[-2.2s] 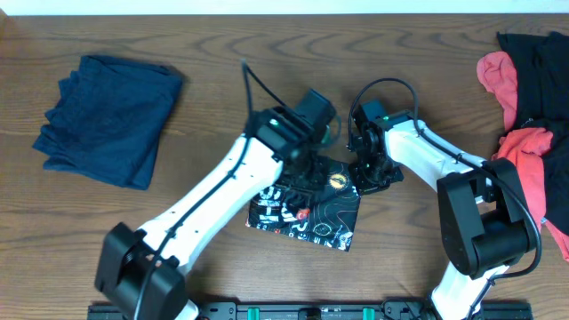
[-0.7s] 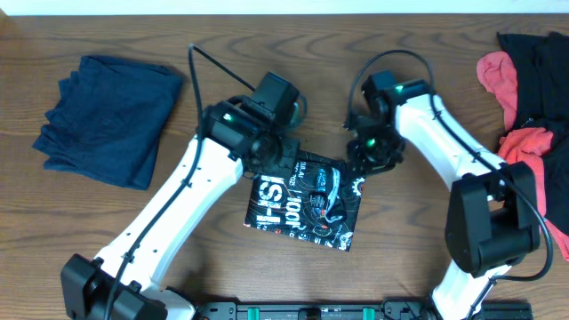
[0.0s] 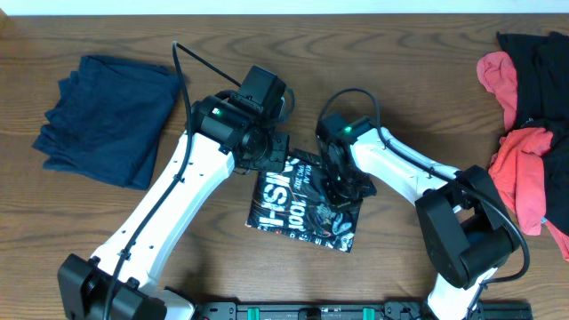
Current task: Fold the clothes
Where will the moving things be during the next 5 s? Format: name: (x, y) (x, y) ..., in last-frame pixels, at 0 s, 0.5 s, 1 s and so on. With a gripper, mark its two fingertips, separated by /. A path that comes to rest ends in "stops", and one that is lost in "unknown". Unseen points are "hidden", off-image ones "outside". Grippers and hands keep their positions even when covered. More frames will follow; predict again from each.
robot's left gripper: (265, 155)/(283, 158) (264, 155)/(284, 159) (263, 156)/(287, 160) (268, 167)/(290, 171) (270, 169)/(292, 173) (269, 170)/(293, 174) (264, 169)/(290, 173) (258, 182)/(284, 186) (254, 191)/(280, 194) (255, 158)/(293, 163) (266, 172)/(297, 175)
robot's right gripper: (340, 212)/(340, 212) (352, 217)/(358, 216) (372, 195)/(381, 195) (343, 170)/(352, 170) (349, 193)/(359, 192) (382, 215)/(387, 215) (348, 183)/(357, 183) (334, 220)/(339, 219) (359, 219)/(365, 218) stops

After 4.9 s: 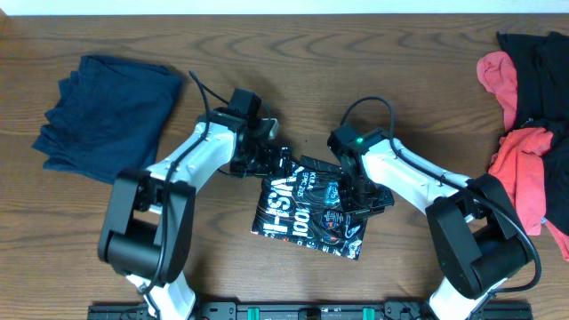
black printed shirt: (313, 206) (319, 210) (244, 173) (146, 112) (131, 104) (120, 106) (105, 109) stops
robot's left gripper: (260, 169)/(293, 173) (288, 181)/(289, 181) (206, 147)/(208, 147) (135, 86)/(137, 86) (89, 77)/(91, 77) (67, 91)/(69, 91) (47, 88)/(52, 87) (43, 82)/(91, 72) (119, 89)/(164, 89) (120, 105)/(152, 103) (132, 111)/(138, 110)
robot's right gripper: (359, 218)/(367, 216) (360, 218)/(366, 217) (377, 208)/(381, 208) (384, 201)/(389, 201) stops

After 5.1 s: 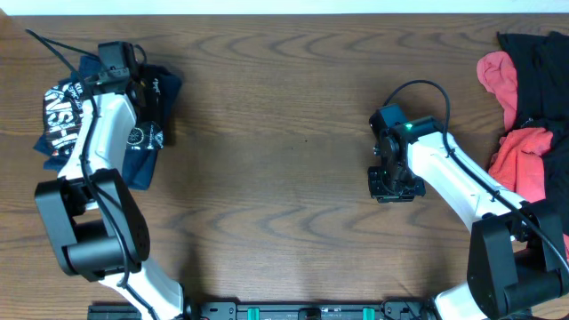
robot's left gripper: (131, 109)/(136, 108) (146, 117)/(150, 117) (155, 132)/(176, 130) (124, 71)/(162, 68) (127, 81)/(159, 77) (135, 83)/(155, 81) (153, 80)/(154, 80) (154, 85)/(188, 85) (165, 106)/(208, 105) (206, 159)/(248, 165) (173, 154)/(224, 163)
robot's right gripper: (382, 200)/(391, 200) (382, 199)/(391, 199) (382, 200)/(391, 200) (382, 200)/(391, 200) (383, 201)/(392, 201) (383, 201)/(392, 201) (382, 200)/(391, 200) (382, 200)/(391, 200) (358, 165)/(375, 166) (383, 148)/(422, 160) (415, 154)/(462, 166)

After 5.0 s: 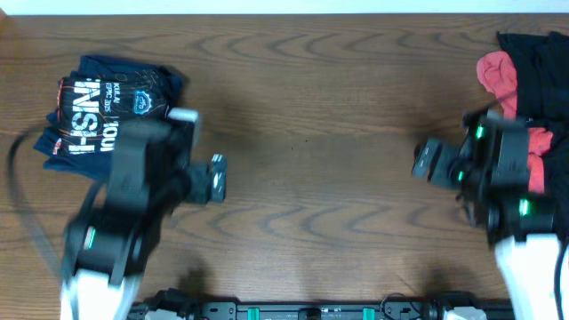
robot's left gripper: (176, 150)/(226, 159) (160, 173)/(214, 184) (160, 176)/(214, 186) (160, 176)/(214, 186) (160, 176)/(214, 187) (160, 176)/(214, 187) (160, 176)/(214, 187) (160, 176)/(214, 187) (152, 188)/(206, 196) (152, 193)/(201, 194) (155, 176)/(203, 176)
robot's right gripper: (416, 149)/(463, 162) (427, 178)/(477, 189) (427, 192)/(477, 204) (428, 204)/(478, 216) (425, 189)/(474, 194) (419, 175)/(468, 176) stops

